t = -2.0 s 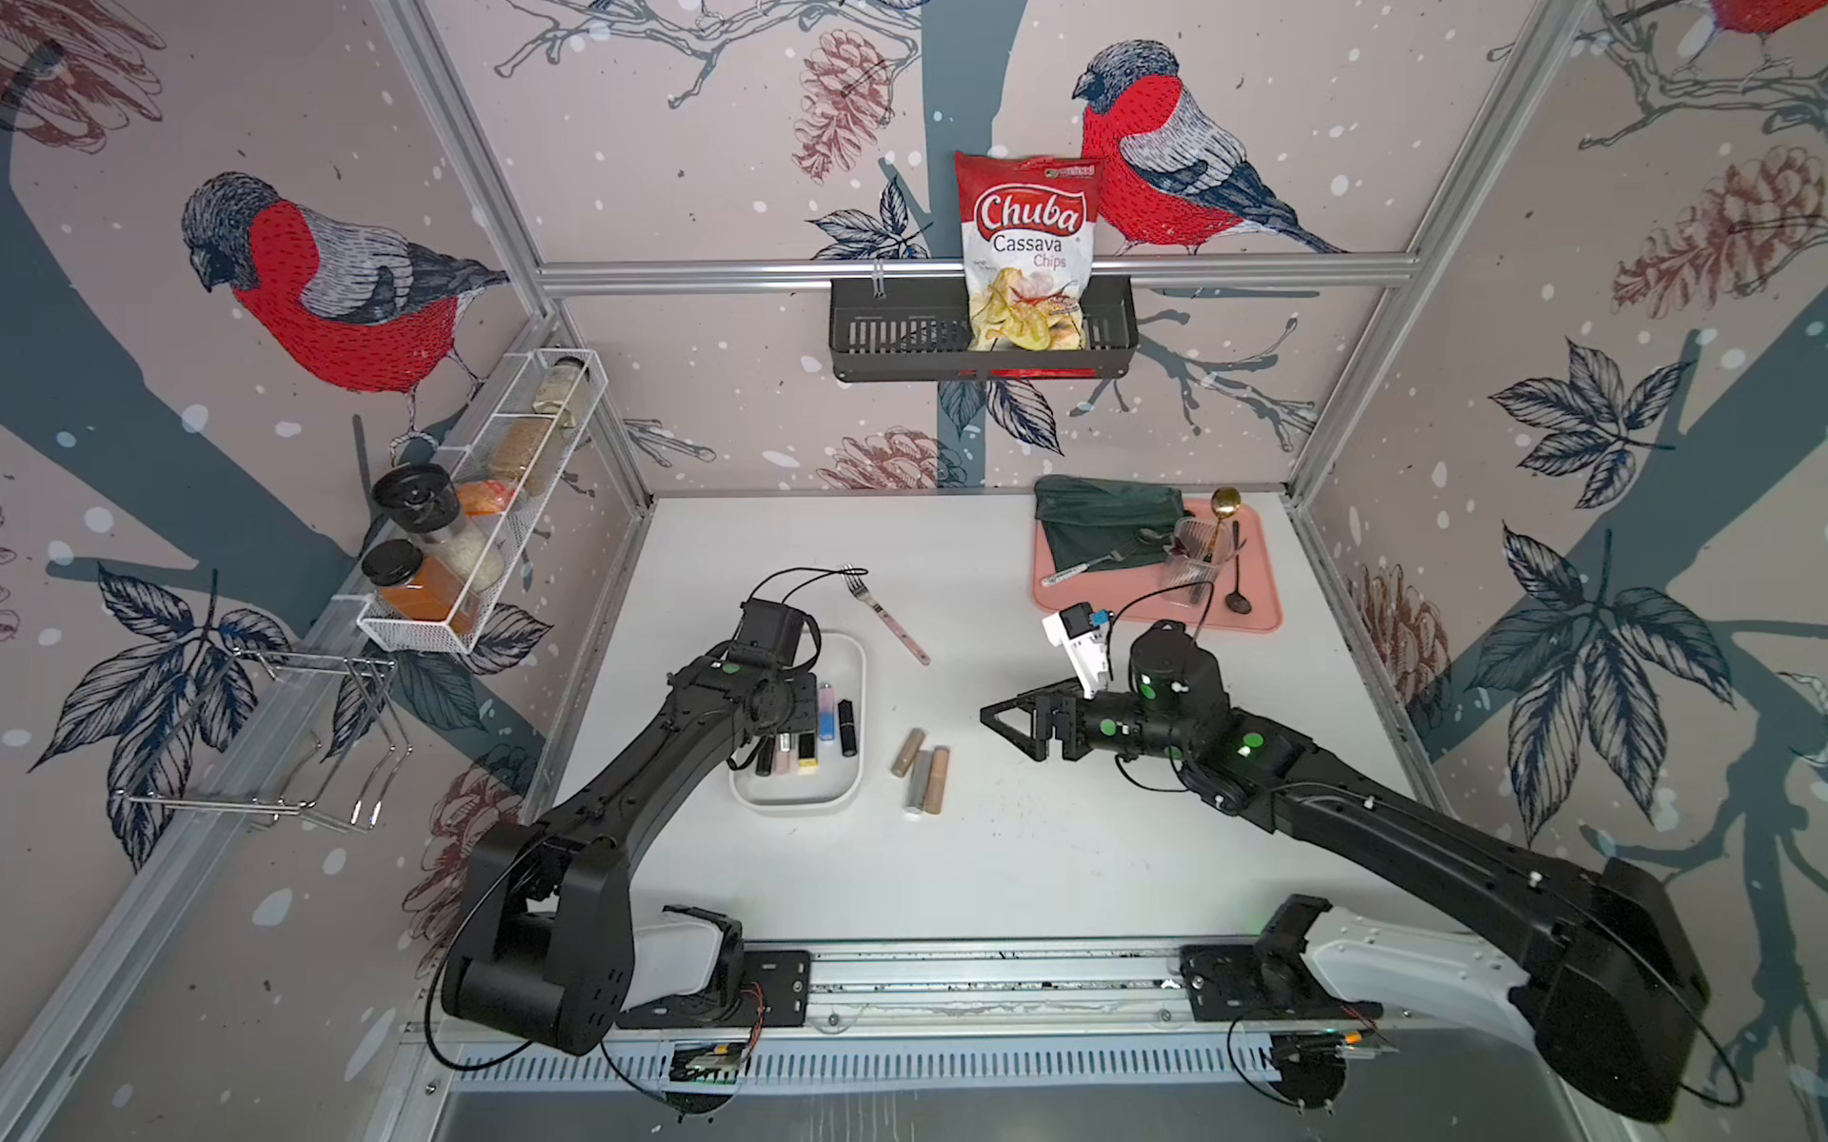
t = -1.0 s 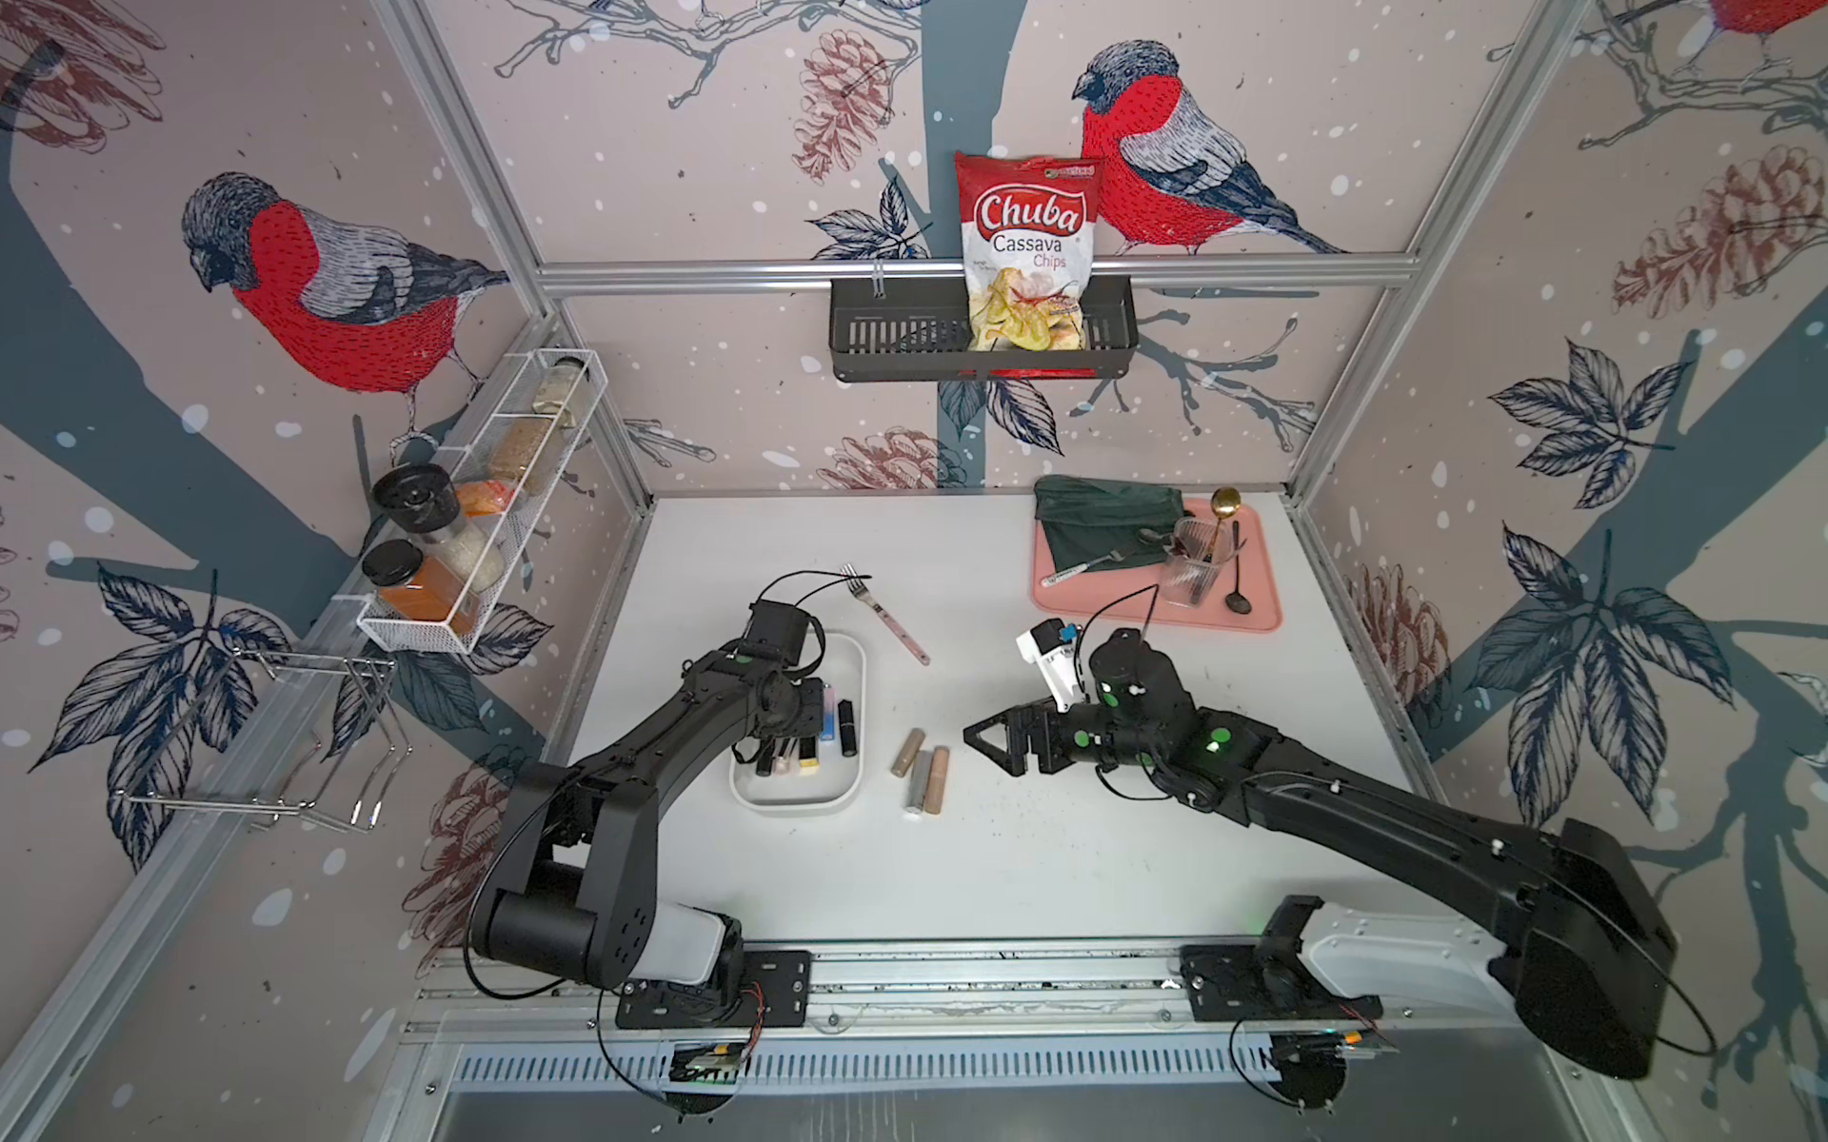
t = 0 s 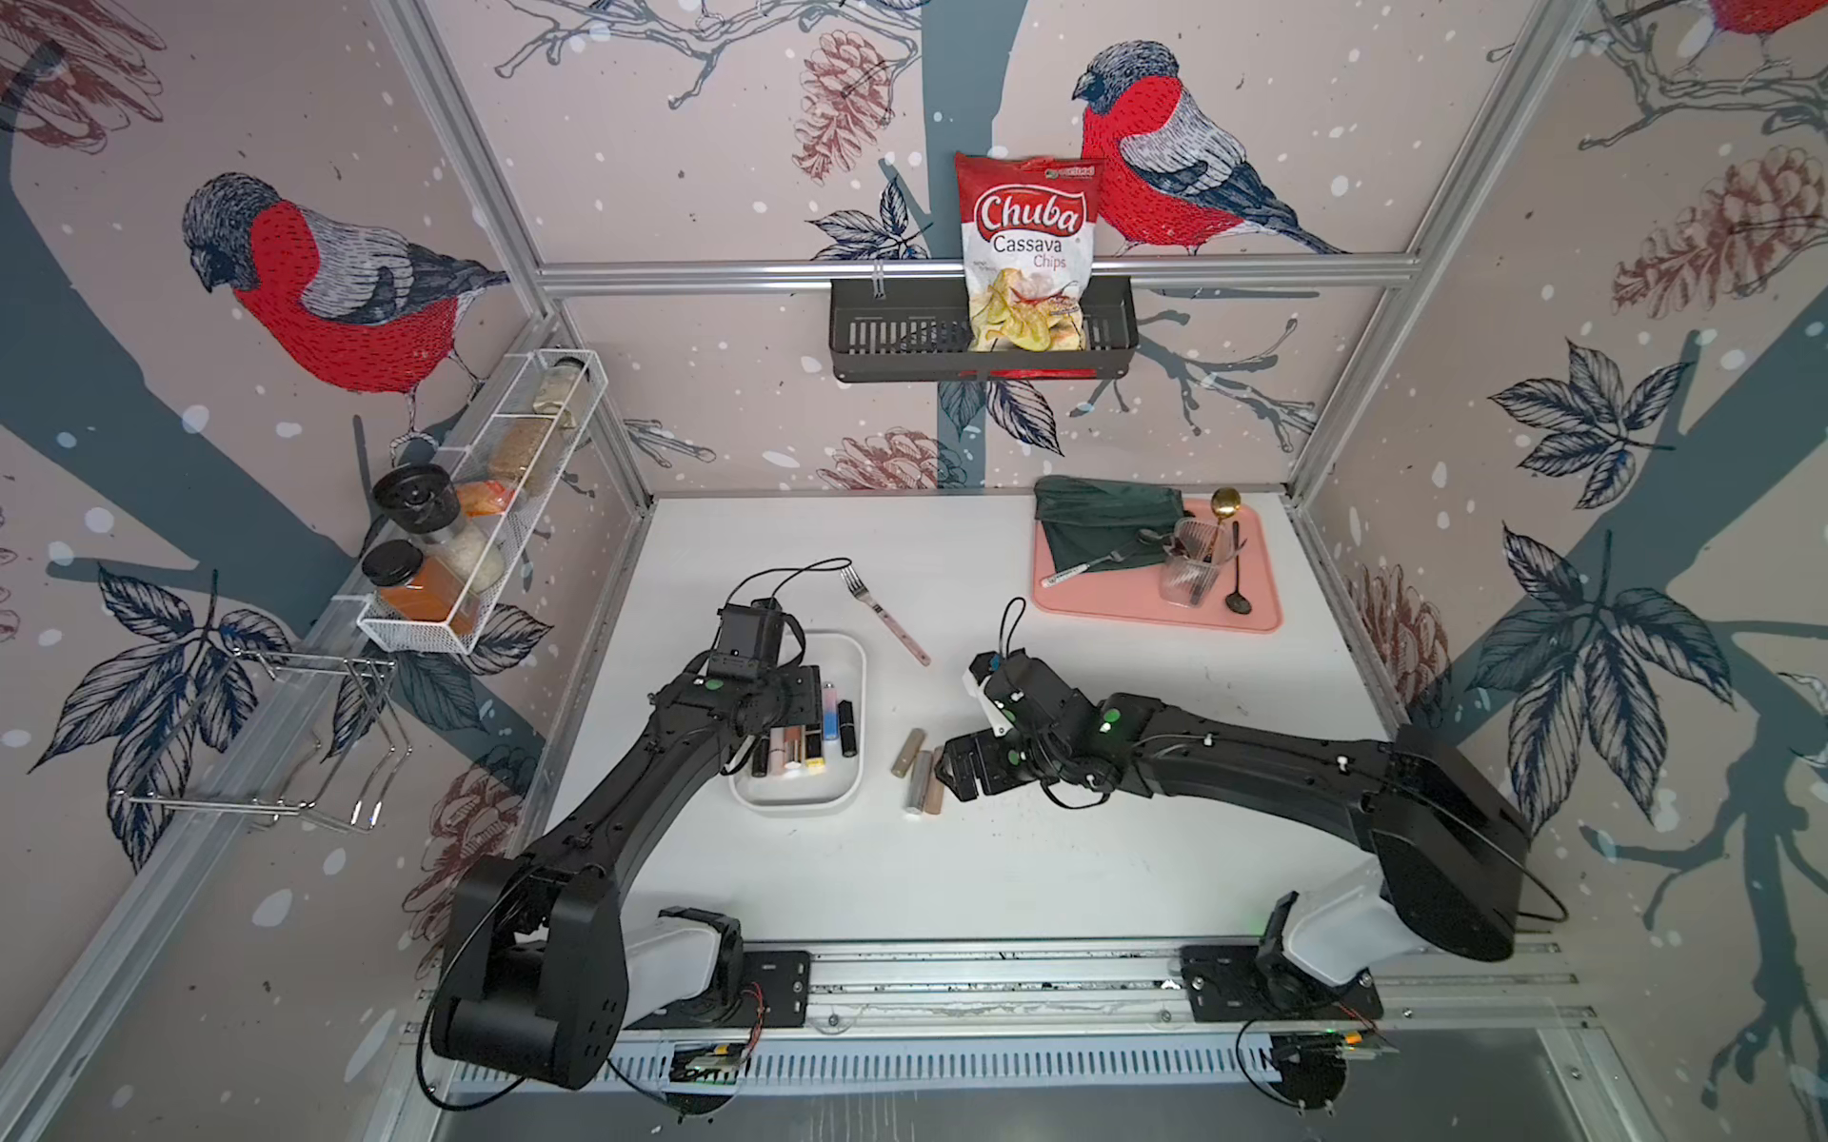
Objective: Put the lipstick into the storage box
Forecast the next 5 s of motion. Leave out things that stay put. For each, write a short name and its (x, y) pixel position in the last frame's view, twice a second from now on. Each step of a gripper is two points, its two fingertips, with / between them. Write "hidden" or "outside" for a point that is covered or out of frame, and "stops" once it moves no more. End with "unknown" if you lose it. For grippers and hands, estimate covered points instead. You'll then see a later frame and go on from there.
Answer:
robot's left gripper: (772, 696)/(817, 691) (816, 681)/(856, 678) (826, 681)/(865, 680) stops
robot's right gripper: (936, 773)/(994, 755) (928, 793)/(976, 773) (930, 792)/(975, 773) (931, 791)/(974, 772) (927, 789)/(970, 771) (931, 791)/(970, 775) (940, 785)/(987, 765) (947, 794)/(994, 775) (967, 795)/(995, 784) stops

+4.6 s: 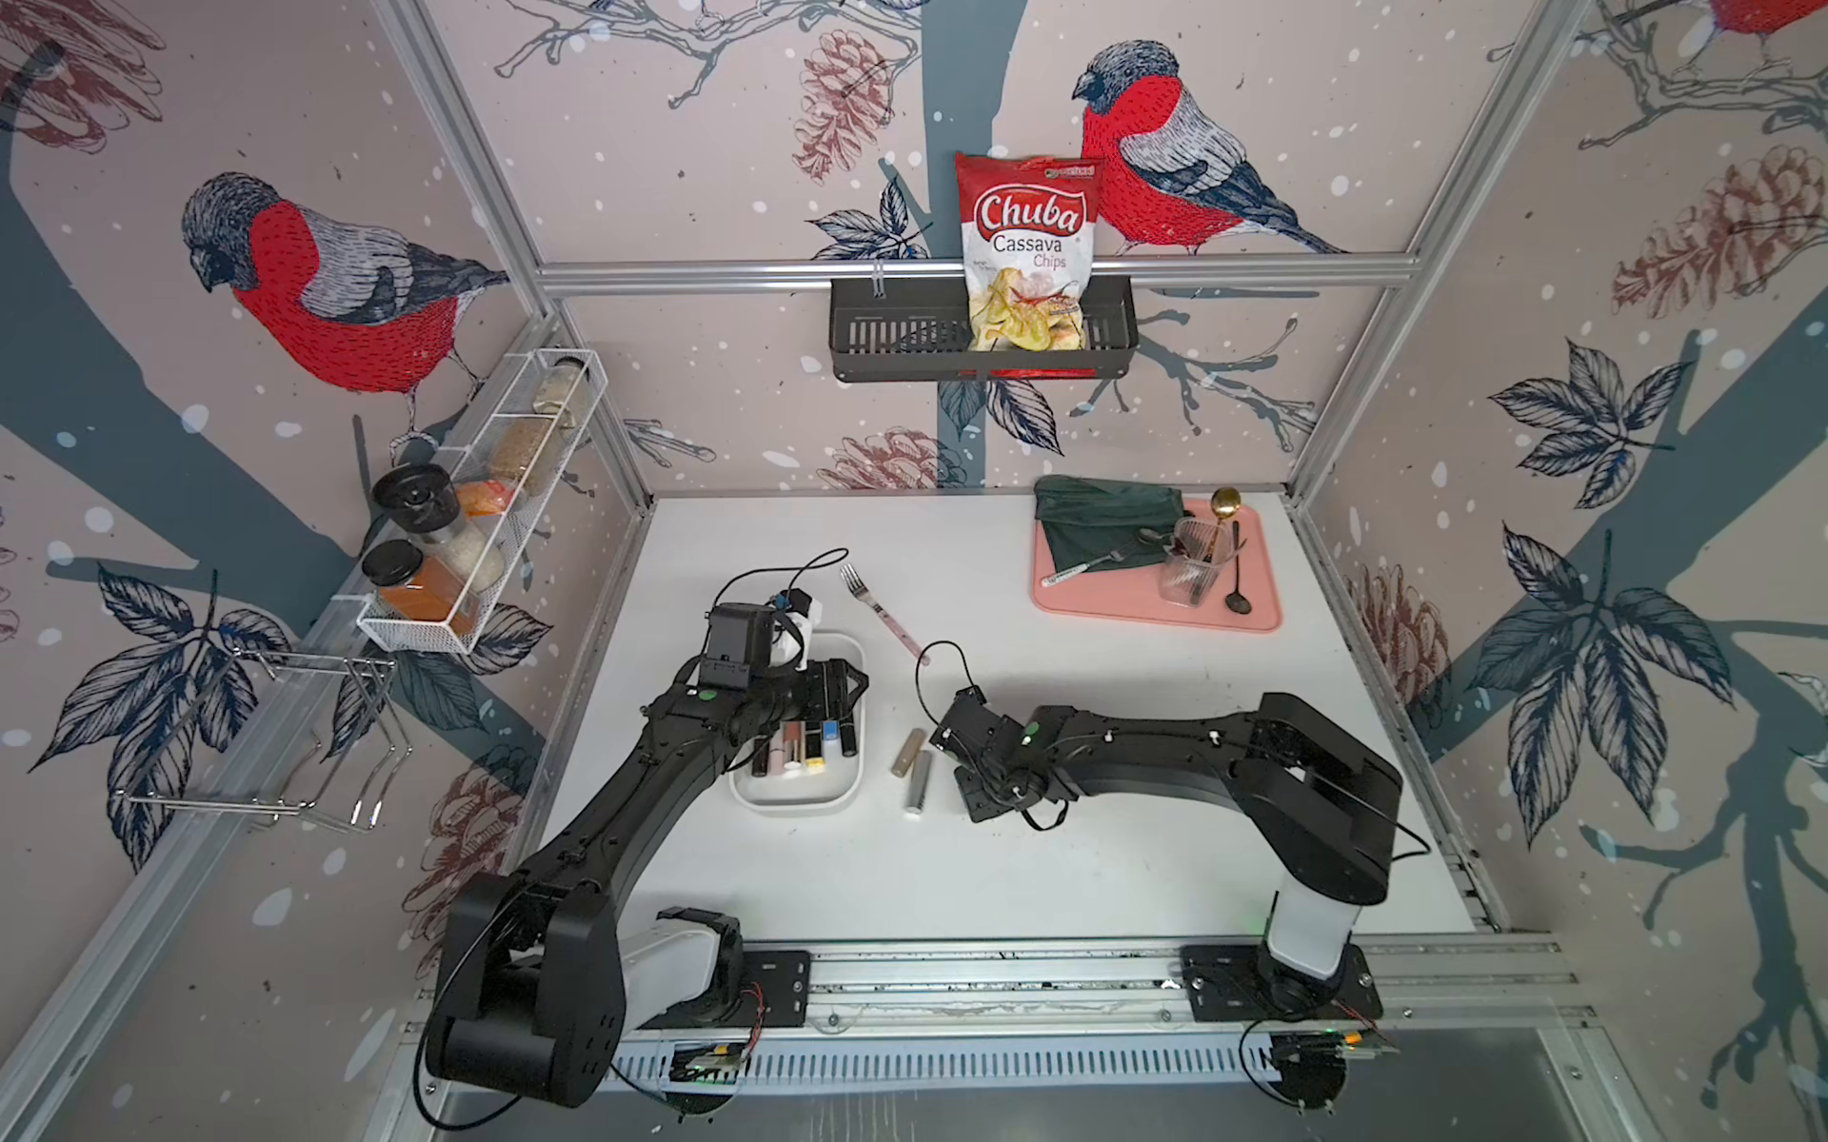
pink-beige lipstick tube: hidden hidden (948, 705) (934, 717) (937, 714) (937, 714) (843, 695) (797, 705) (797, 705) (800, 699) hidden
robot's left gripper: (827, 683)/(866, 681) (838, 679)/(875, 679) (887, 662)/(909, 658) (921, 663)/(942, 662) (937, 665)/(946, 665) (941, 668)/(948, 667) (823, 629)/(837, 627) (792, 667)/(807, 668) (775, 664)/(804, 665) (778, 654)/(820, 651) (823, 687)/(861, 690)
robot's right gripper: (975, 795)/(996, 786) (978, 766)/(993, 762) (941, 707)/(949, 704) (922, 716)/(929, 713) (925, 710)/(932, 706) (925, 693)/(953, 681) (972, 685)/(1006, 677) (976, 702)/(1012, 693) (970, 713)/(1007, 703) (924, 747)/(977, 732) (907, 803)/(960, 779)

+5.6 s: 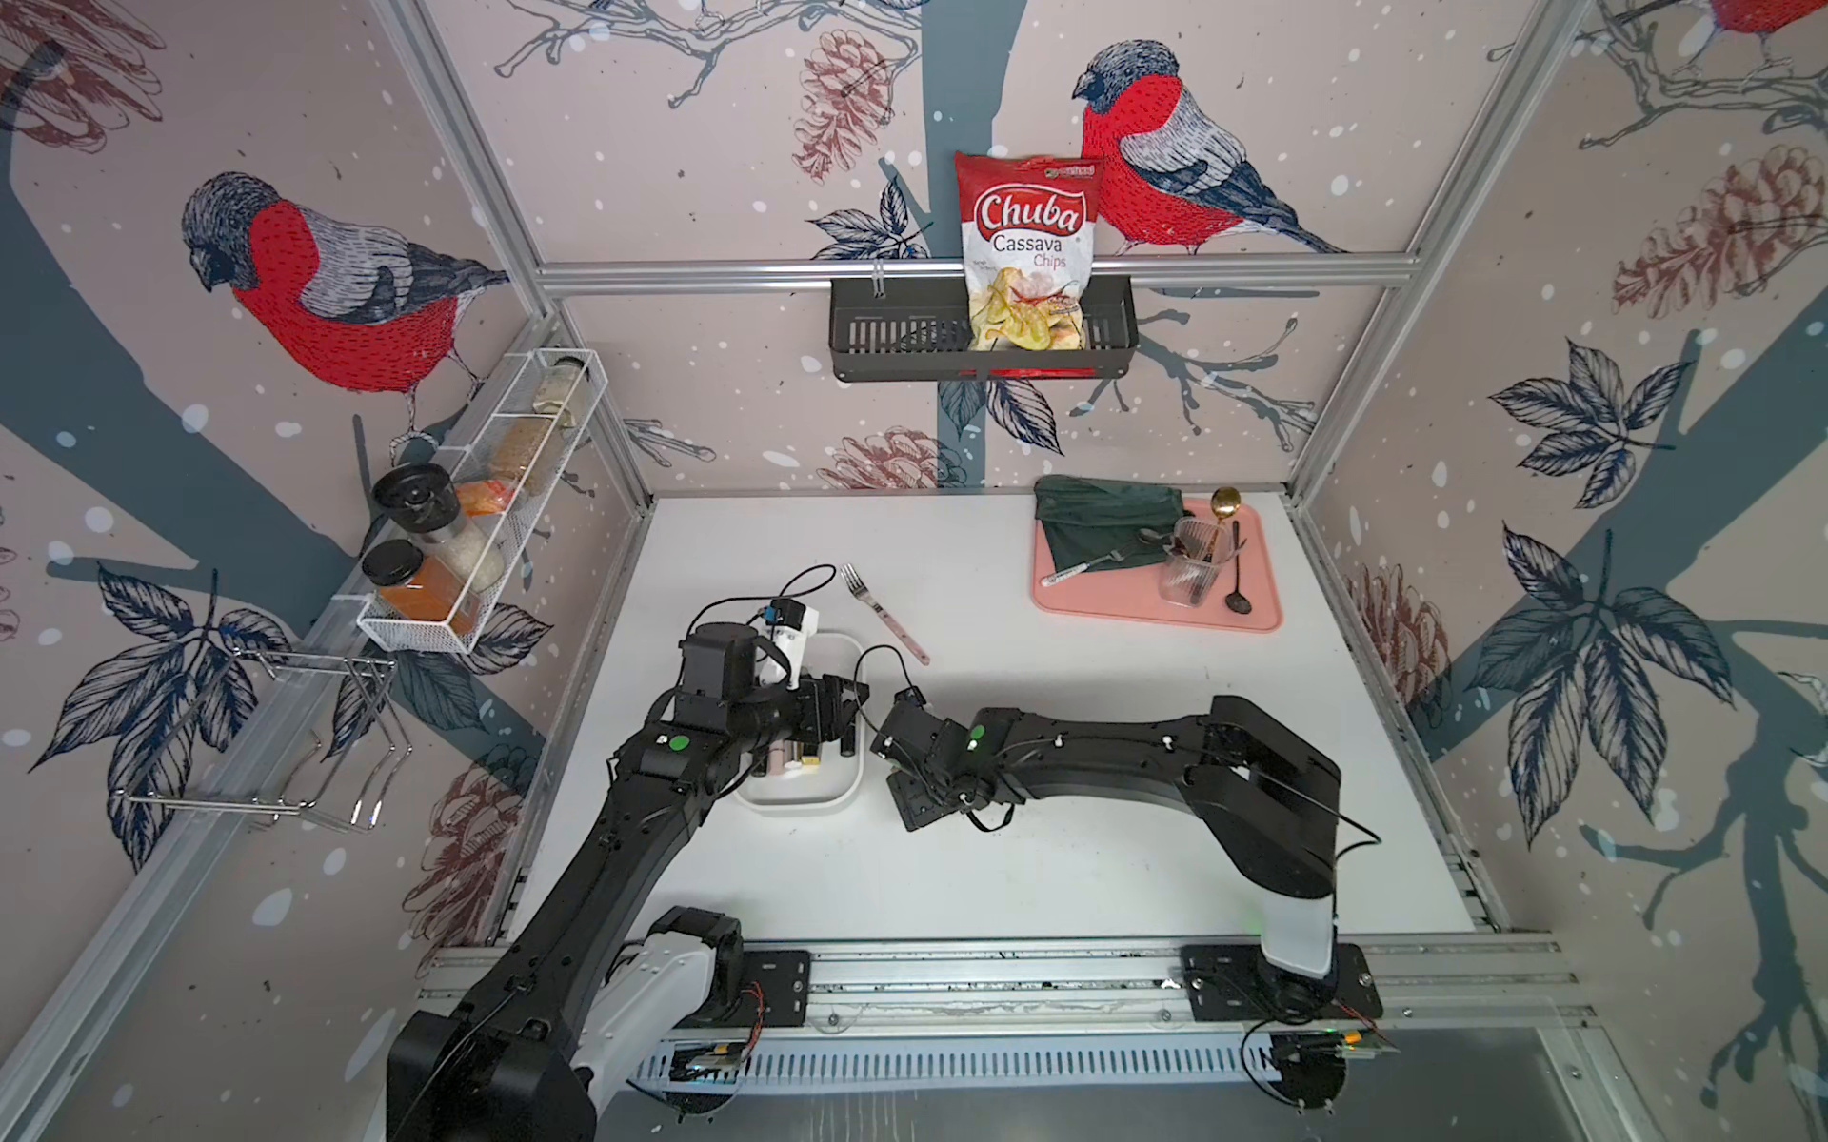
silver lipstick tube: hidden hidden hidden hidden hidden hidden (943, 691) (903, 679) (860, 667) (824, 665) (801, 677)
robot's left gripper: (830, 687)/(866, 691) (829, 688)/(866, 691) (829, 688)/(866, 692) (829, 690)/(867, 693) (851, 678)/(881, 676) (910, 670)/(923, 668) (937, 664)/(952, 666) (949, 667)/(955, 668) (914, 644)/(925, 643) (806, 633)/(824, 632) (766, 681)/(783, 680)
robot's right gripper: (903, 802)/(952, 777) (933, 799)/(971, 780) (957, 782)/(984, 771) (965, 774)/(986, 765) (985, 748)/(1003, 743) (967, 704)/(975, 701) (939, 712)/(945, 708) (939, 712)/(945, 707) (962, 687)/(987, 673) (979, 701)/(1018, 690) (978, 714)/(1018, 700)

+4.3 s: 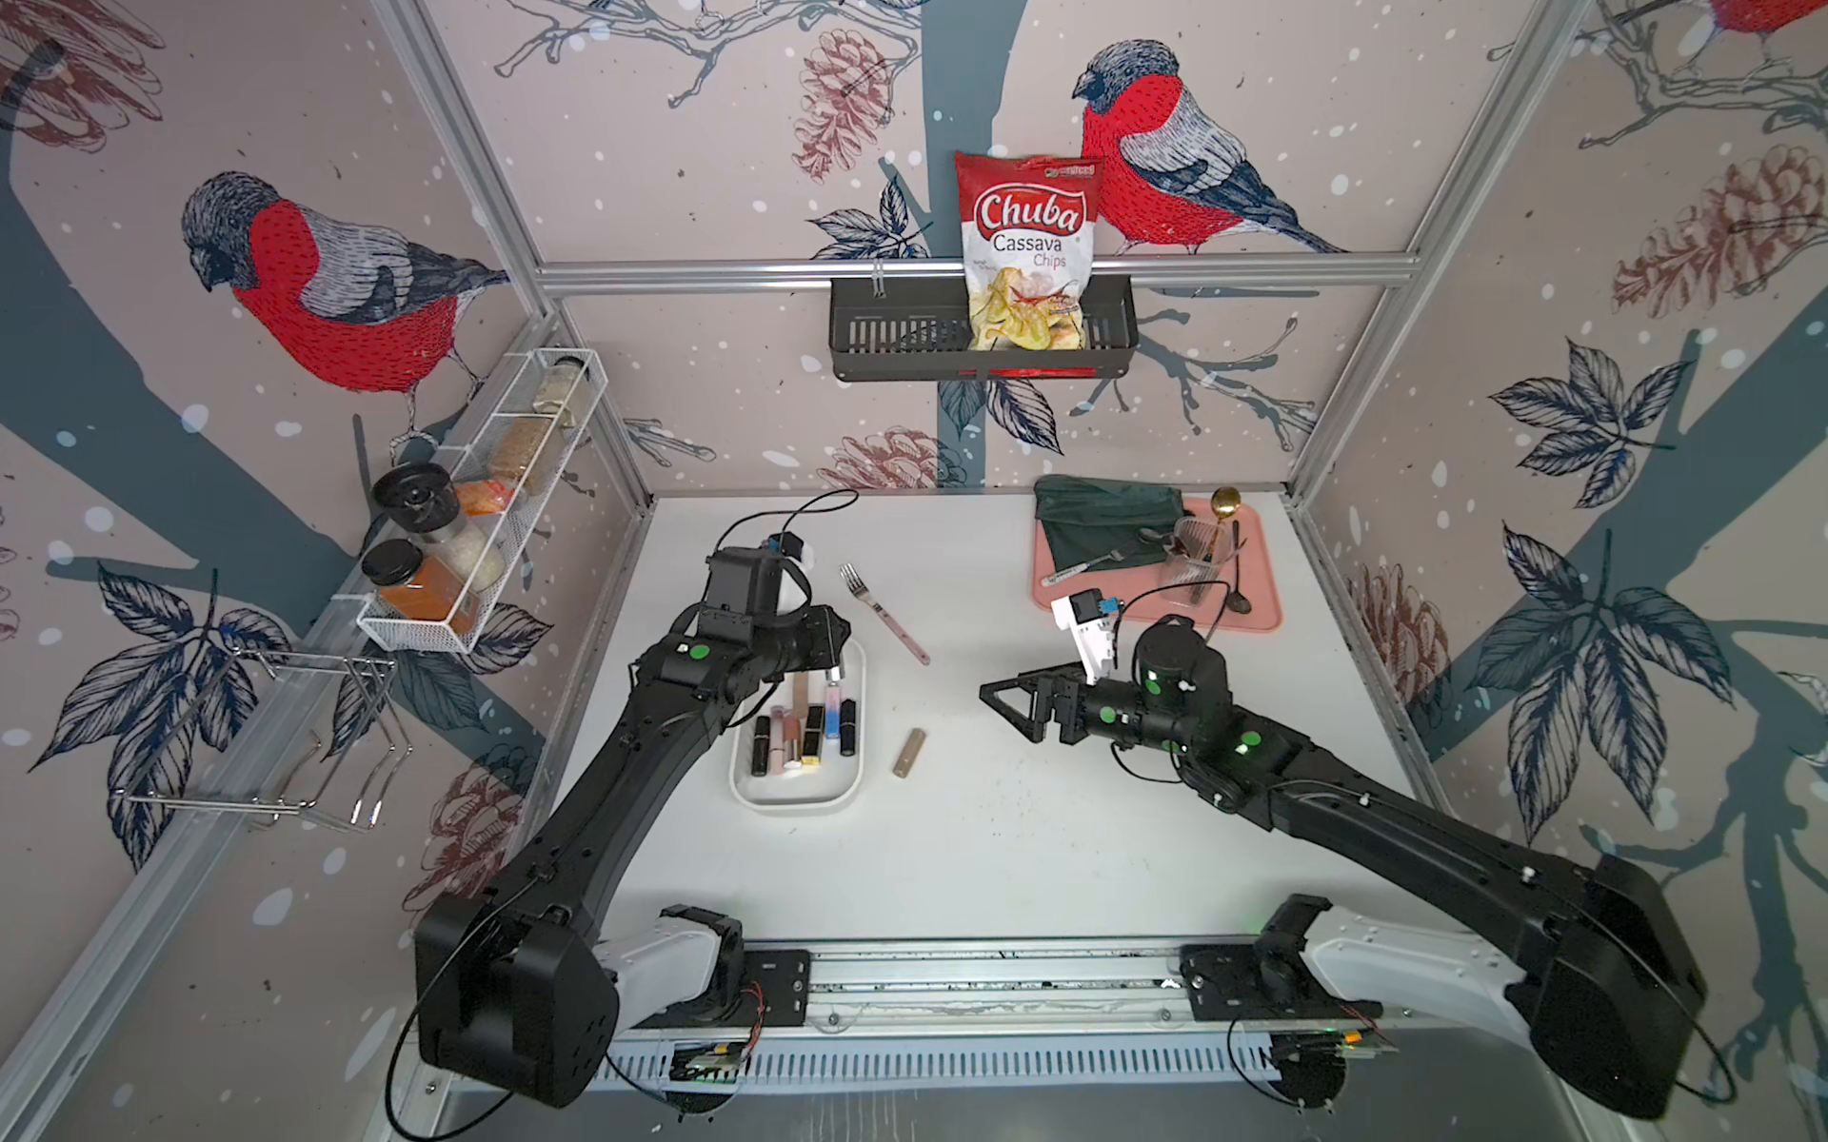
silver lipstick tube: (834, 660) (810, 672) (786, 685) (777, 688) (776, 687) (780, 685) (780, 685) hidden hidden (780, 685) (780, 685)
robot's left gripper: (832, 630)/(848, 628) (781, 675)/(798, 674) (762, 667)/(779, 666) (758, 667)/(775, 664) (756, 666)/(781, 661) (758, 657)/(786, 651) (782, 635)/(811, 632) (864, 652)/(894, 660) (916, 717)/(944, 731) (910, 731)/(935, 740) (909, 747)/(932, 756)
robot's right gripper: (982, 692)/(1018, 680) (976, 707)/(1016, 693) (968, 724)/(1008, 710) (965, 727)/(1005, 713) (964, 728)/(1004, 714) (962, 730)/(1002, 716) (961, 732)/(1004, 718) (990, 702)/(1046, 704) (1033, 707)/(1088, 719) (1041, 721)/(1096, 735) (1045, 722)/(1099, 736)

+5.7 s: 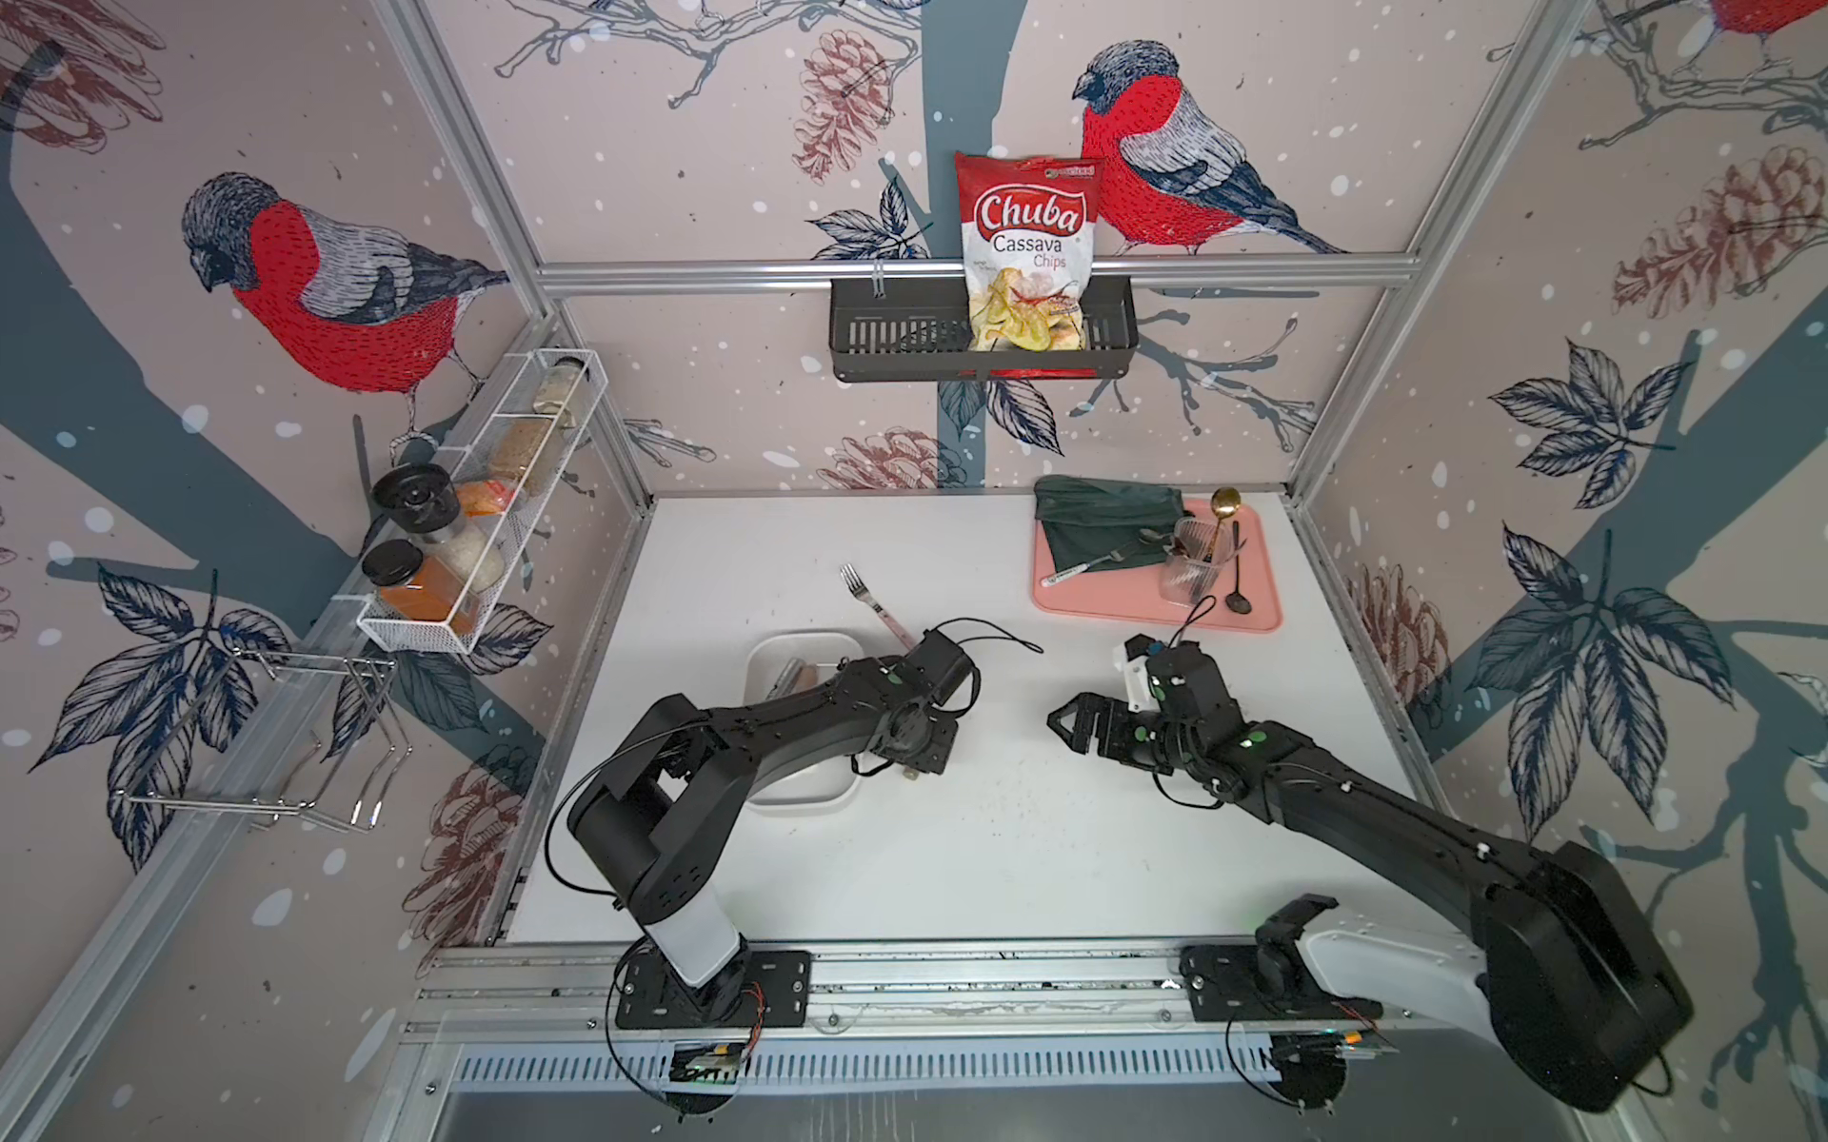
short gold lipstick: (914, 754) (831, 688) (829, 680) stops
robot's left gripper: (915, 746)/(929, 751) (834, 647)/(850, 647) (825, 668)/(838, 665) (834, 679)/(846, 673) (825, 673)/(850, 659) (790, 627)/(825, 614) (646, 674)/(700, 646) (614, 709)/(682, 672) (659, 700)/(722, 673) (685, 662)/(751, 645) (688, 650)/(756, 635)
robot's right gripper: (1050, 720)/(1103, 735) (1048, 720)/(1101, 736) (1046, 717)/(1098, 732) (1047, 723)/(1099, 738) (1047, 722)/(1099, 737) (1059, 681)/(1112, 689) (1175, 623)/(1244, 634) (1243, 632)/(1315, 656) (1221, 633)/(1291, 651) stops

